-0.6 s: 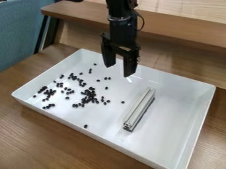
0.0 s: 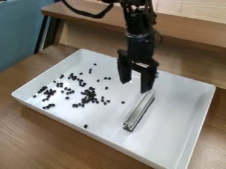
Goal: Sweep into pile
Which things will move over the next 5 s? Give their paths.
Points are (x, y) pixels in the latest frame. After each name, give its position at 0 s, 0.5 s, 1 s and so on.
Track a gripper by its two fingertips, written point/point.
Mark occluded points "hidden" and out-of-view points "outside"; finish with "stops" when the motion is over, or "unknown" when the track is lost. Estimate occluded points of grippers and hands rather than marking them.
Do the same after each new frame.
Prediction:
silver aluminum extrusion bar: (139, 109) (139, 109) (139, 109) (138, 108) (136, 108) (126, 104) (110, 98) (91, 93) (82, 86) (77, 82) (76, 82)
small black beans: (73, 92) (73, 92) (73, 92) (73, 92) (73, 92) (73, 91) (72, 91) (67, 89) (62, 88) (59, 87) (59, 88)
black robot gripper: (126, 82)/(146, 92) (125, 92)/(147, 101) (125, 101)/(148, 111) (125, 107)/(145, 115) (127, 110)/(140, 116) (119, 107)/(128, 113) (102, 101)/(112, 106) (84, 95)/(93, 100) (76, 88)/(83, 93) (72, 83)/(78, 89) (67, 83)/(80, 94)

